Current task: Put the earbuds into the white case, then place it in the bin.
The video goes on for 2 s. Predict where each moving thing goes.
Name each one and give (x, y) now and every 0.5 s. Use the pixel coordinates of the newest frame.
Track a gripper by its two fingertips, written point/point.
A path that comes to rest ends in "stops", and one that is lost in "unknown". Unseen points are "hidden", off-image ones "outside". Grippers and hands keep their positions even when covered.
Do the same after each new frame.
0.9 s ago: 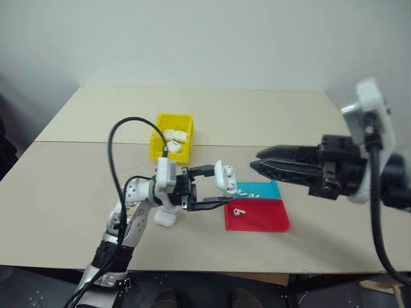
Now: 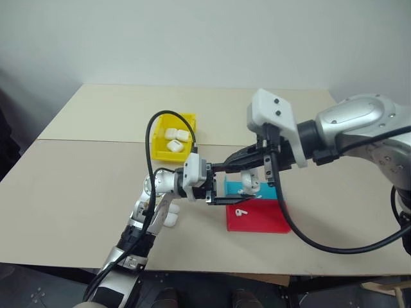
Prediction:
white earbud case: (250, 180) (250, 177) (204, 97) (188, 124) (183, 135)
left gripper: (249, 166)/(255, 196) (247, 164)/(254, 194) (196, 94)/(215, 107) (178, 119)/(195, 122) (167, 120)/(191, 120)
right gripper: (225, 162)/(223, 166) (231, 156)/(229, 159) (276, 114)/(275, 116) (278, 137)/(277, 139) (276, 152)/(275, 154)

